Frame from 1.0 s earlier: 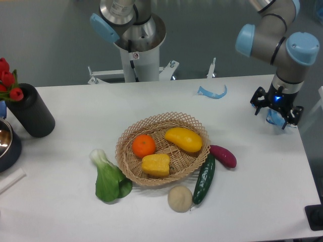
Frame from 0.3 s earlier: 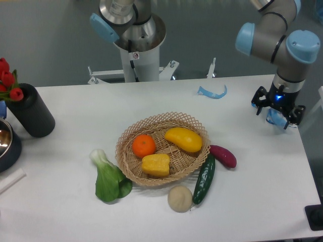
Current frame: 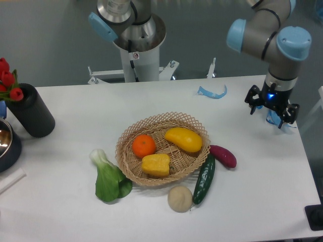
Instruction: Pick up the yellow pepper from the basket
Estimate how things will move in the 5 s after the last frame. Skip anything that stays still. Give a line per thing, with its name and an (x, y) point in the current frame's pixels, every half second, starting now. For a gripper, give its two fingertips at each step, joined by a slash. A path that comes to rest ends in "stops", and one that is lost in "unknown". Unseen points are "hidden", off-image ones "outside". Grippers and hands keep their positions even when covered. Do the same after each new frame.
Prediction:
yellow bell pepper: (155, 165) (155, 165) (155, 165) (155, 165) (155, 165) (155, 165) (155, 165) (155, 165) (155, 165) (155, 166) (162, 157)
gripper: (278, 124)/(252, 111) (266, 130)/(238, 122) (225, 150)/(198, 139) (197, 161)/(176, 143) (183, 169)/(170, 147) (176, 175)/(164, 152) (171, 171)/(161, 147) (169, 172)/(159, 148) (170, 176)/(160, 153) (167, 171)/(162, 159) (170, 161)/(164, 151)

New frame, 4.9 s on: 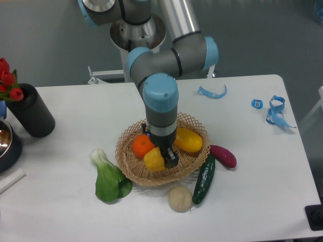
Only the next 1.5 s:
yellow bell pepper: (157, 159) (204, 140) (234, 129) (246, 126)
gripper: (170, 164)/(164, 153) (215, 141)/(204, 134) (248, 126)/(236, 120) (262, 123)/(249, 118)

